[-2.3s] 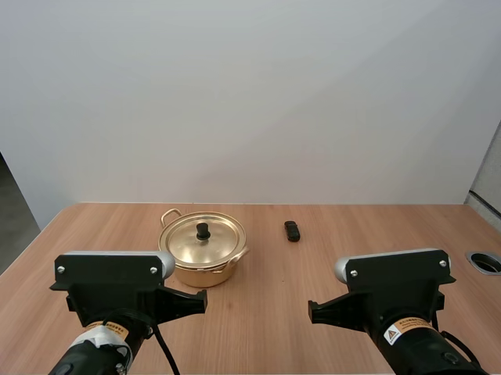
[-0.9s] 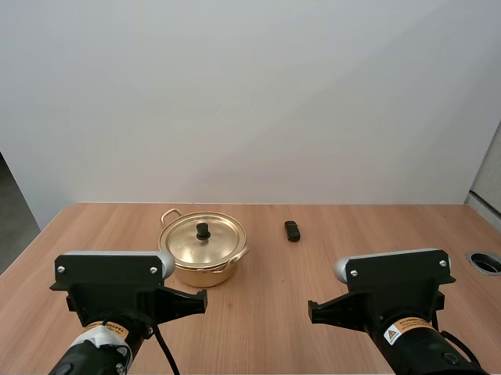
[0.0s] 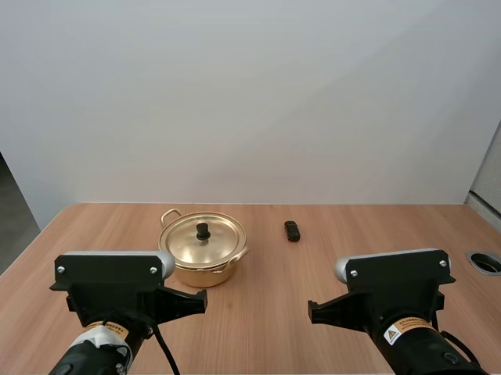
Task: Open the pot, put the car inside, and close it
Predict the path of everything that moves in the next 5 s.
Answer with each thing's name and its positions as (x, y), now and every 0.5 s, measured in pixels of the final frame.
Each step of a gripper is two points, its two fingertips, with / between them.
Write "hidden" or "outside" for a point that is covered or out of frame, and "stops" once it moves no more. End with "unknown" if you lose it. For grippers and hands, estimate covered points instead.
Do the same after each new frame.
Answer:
gold pot lid with black knob: (203, 239) (203, 239) (203, 239) (203, 239) (203, 239) (203, 239) (201, 239) (200, 177) (194, 121) (171, 87) (159, 77)
robot's left gripper: (161, 267)/(161, 267) (115, 194)/(115, 194) (133, 160)/(133, 160) (172, 162)/(204, 183) (184, 191)/(216, 203) (190, 220)/(217, 227) (196, 225)/(211, 230) (203, 195)/(215, 198) (183, 95)/(200, 97) (140, 51)/(164, 55) (142, 58)/(166, 61)
robot's right gripper: (353, 277)/(353, 277) (392, 218)/(392, 218) (378, 182)/(378, 182) (352, 207)/(357, 205) (351, 218)/(363, 213) (355, 217)/(366, 213) (357, 217)/(369, 213) (357, 202)/(370, 198) (327, 165)/(363, 159) (290, 181)/(318, 174) (289, 223)/(313, 217)

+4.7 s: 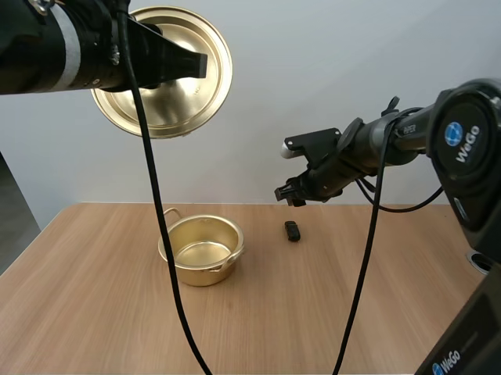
gold pot lid with black knob: (161, 73) (160, 78) (162, 78) (164, 79) (165, 81) (160, 94) (176, 158) (198, 234) stops
small black toy car: (292, 231) (290, 227) (285, 216) (269, 211) (209, 236) (206, 254) hidden hidden hidden hidden hidden
robot's left gripper: (143, 54)/(166, 58) (148, 62)/(171, 65) (148, 63)/(171, 66) (147, 60)/(170, 63) (148, 63)/(171, 66) (147, 67)/(169, 71) (184, 166)/(198, 171) (199, 219)/(210, 224) (200, 229)/(210, 234) (189, 190)/(220, 201) (153, 189)/(194, 193)
robot's right gripper: (290, 200)/(316, 194) (286, 217)/(310, 212) (288, 233)/(301, 230) (265, 198)/(279, 196) (176, 239)/(187, 232) (215, 223)/(216, 222) (282, 170)/(282, 170) (349, 171)/(349, 171) (356, 168)/(356, 168) (353, 167)/(353, 167) (325, 186)/(325, 186)

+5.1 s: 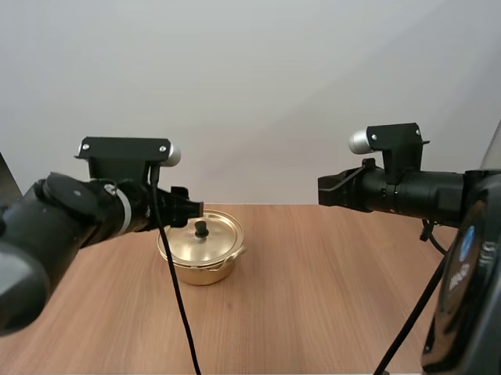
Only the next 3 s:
robot's left gripper: (143, 202)/(187, 204) (138, 243)/(186, 248) (113, 282)/(163, 284) (112, 275)/(115, 275) (134, 260)/(135, 260) (144, 264)/(144, 264) (144, 263)/(144, 263)
robot's right gripper: (324, 185)/(324, 185) (348, 211)/(348, 211) (366, 216)/(366, 216) (353, 220)/(353, 220) (323, 230)/(323, 230) (330, 240)/(330, 240) (382, 227)/(382, 227)

